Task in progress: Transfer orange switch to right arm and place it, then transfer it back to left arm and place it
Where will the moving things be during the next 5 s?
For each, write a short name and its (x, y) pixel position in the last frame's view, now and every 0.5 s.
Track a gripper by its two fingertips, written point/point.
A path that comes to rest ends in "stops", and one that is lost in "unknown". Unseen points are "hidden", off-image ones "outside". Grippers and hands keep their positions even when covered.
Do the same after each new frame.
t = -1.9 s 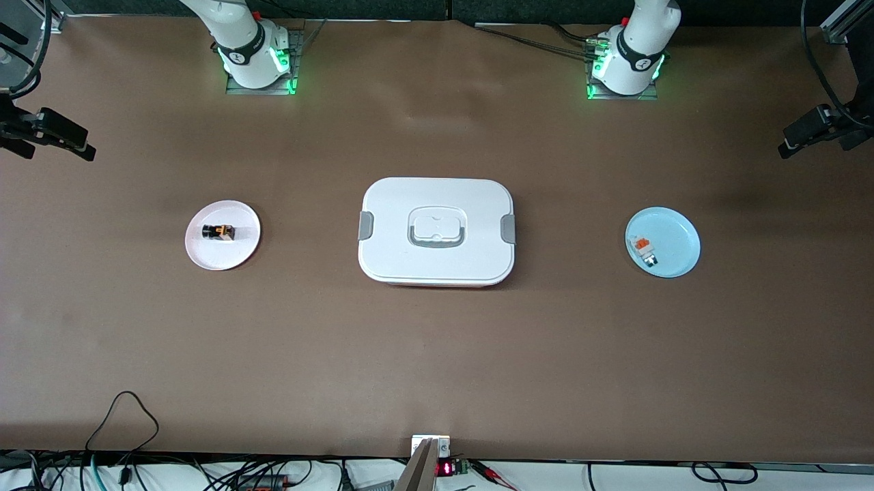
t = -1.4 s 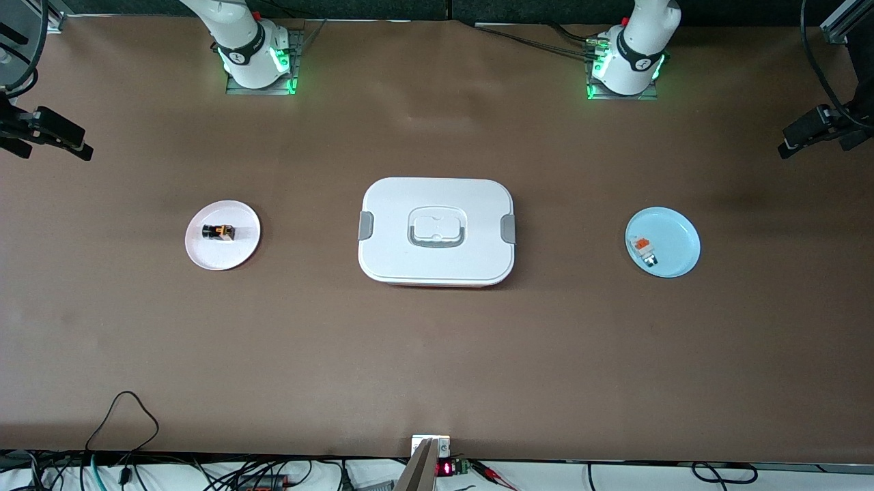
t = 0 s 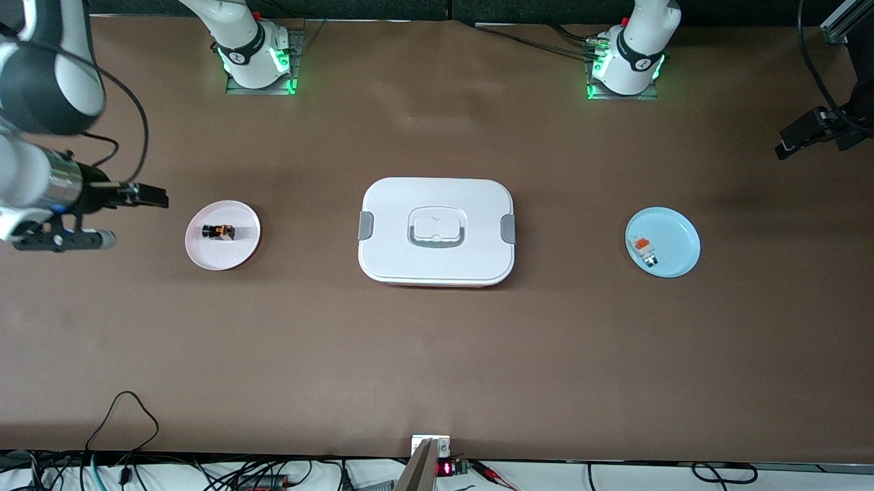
robot's left gripper: (779, 155)/(835, 147) (778, 155)/(835, 147) (778, 160)/(835, 152) (773, 175)/(830, 168) (769, 184)/(826, 177) (767, 183)/(825, 177) (763, 183)/(821, 177) (763, 183)/(820, 177) stops
robot's right gripper: (116, 204)/(164, 203) (139, 231)/(181, 232) (158, 237)/(197, 238) (174, 236)/(212, 236) (201, 236)/(237, 236) (193, 235)/(229, 236) (195, 232)/(231, 231) (198, 232)/(234, 232) (199, 232)/(234, 231) (201, 231)/(236, 231) (206, 233)/(233, 231)

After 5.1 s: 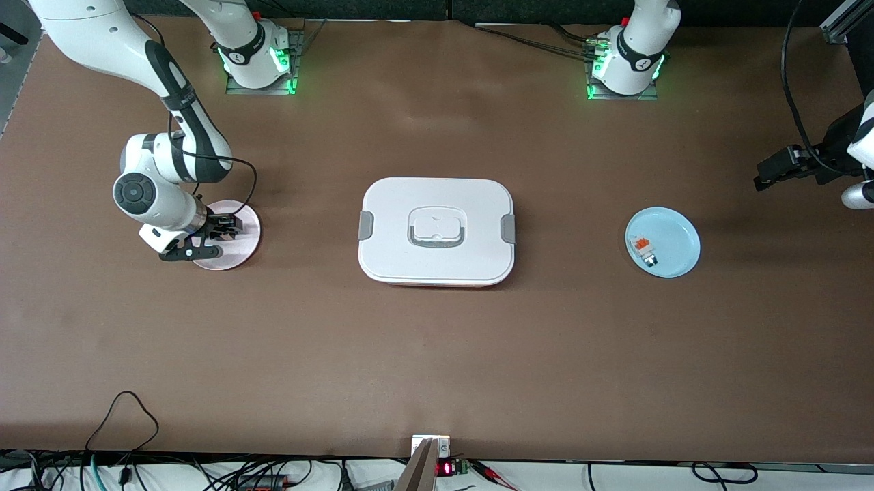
black and orange switch: (218, 232) (222, 228) (227, 223) (238, 214) (260, 205) (319, 200) (361, 199) (414, 180) (442, 173) stops
robot's left gripper: (758, 186)/(814, 180) (757, 185)/(813, 180) (752, 185)/(808, 180) (727, 182)/(774, 179) (673, 169)/(708, 168) (604, 156)/(631, 156) (536, 187)/(559, 183) (467, 202)/(491, 197) (446, 181)/(476, 187) (427, 164)/(459, 173) (426, 166)/(451, 173)
robot's right gripper: (206, 233)/(233, 231) (207, 231)/(234, 229) (204, 231)/(235, 227) (221, 218)/(254, 210) (242, 217)/(274, 196) (324, 224)/(342, 185) (370, 225)/(377, 182) (427, 203)/(430, 161) (456, 196)/(460, 155) stops

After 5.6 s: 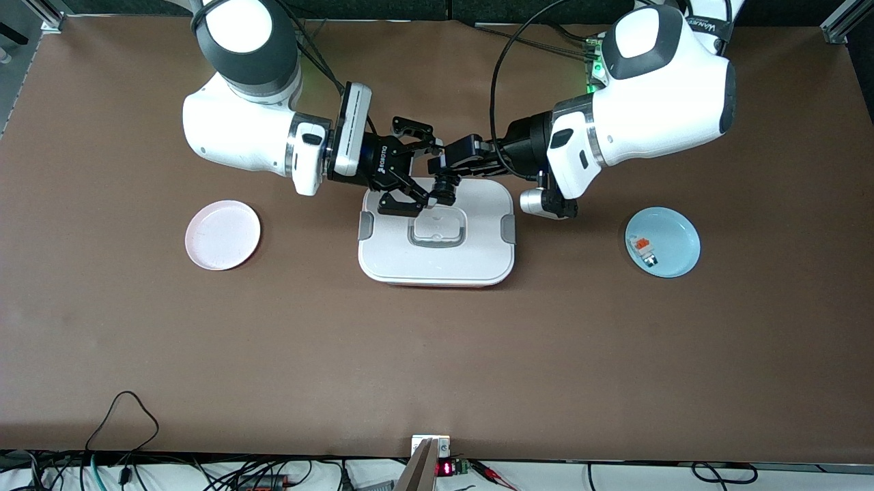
black and orange switch: (447, 172) (447, 173) (443, 178) (462, 192) (527, 213) (615, 225) (686, 224) (709, 232) (699, 241) (689, 245) (677, 244)
robot's left gripper: (429, 168)/(445, 173) (428, 168)/(445, 173) (430, 169)/(442, 172) (440, 179)/(451, 182) (521, 208)/(531, 208) (609, 222)/(622, 218) (675, 222)/(688, 216) (701, 227)/(710, 214) (693, 253)/(694, 238) (693, 249)/(692, 236) (670, 250)/(669, 237)
robot's right gripper: (455, 199)/(459, 158) (454, 200)/(459, 156) (447, 207)/(454, 153) (436, 221)/(445, 169) (385, 258)/(399, 208) (335, 276)/(351, 230) (323, 264)/(345, 223) (292, 246)/(325, 222) (210, 209)/(257, 197) (74, 187)/(135, 188) (26, 192)/(82, 194)

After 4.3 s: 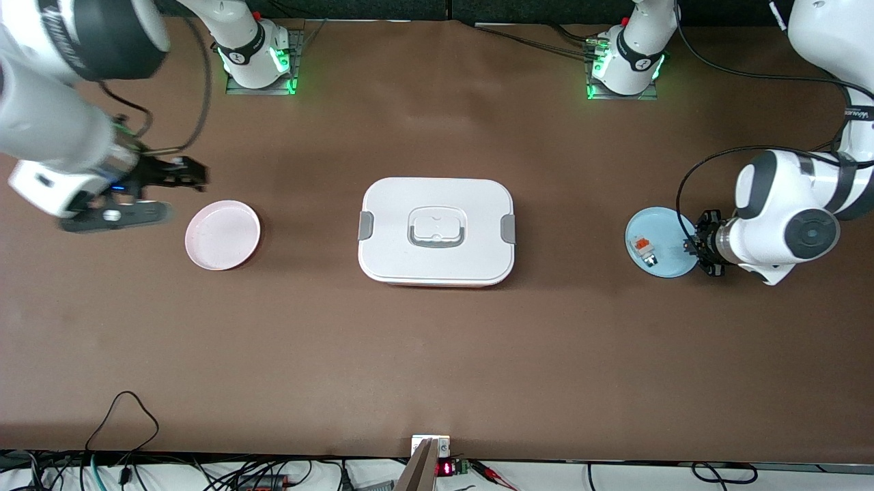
black and orange switch: (694, 245) (684, 245) (670, 243) stops
robot's left gripper: (693, 253)/(693, 239) (682, 251)/(681, 238) (668, 249)/(667, 236) (676, 263)/(675, 231) (715, 293)/(719, 251) (744, 259)/(763, 219) (748, 208)/(789, 180) (767, 159)/(815, 146) (757, 156)/(810, 153) (754, 158)/(809, 159) (746, 171)/(801, 173)
robot's right gripper: (145, 194)/(199, 187) (34, 180)/(95, 184) (47, 196)/(101, 200) (42, 182)/(96, 186) (40, 180)/(95, 184) (36, 173)/(92, 177) (35, 174)/(92, 174) (20, 163)/(79, 164) stops

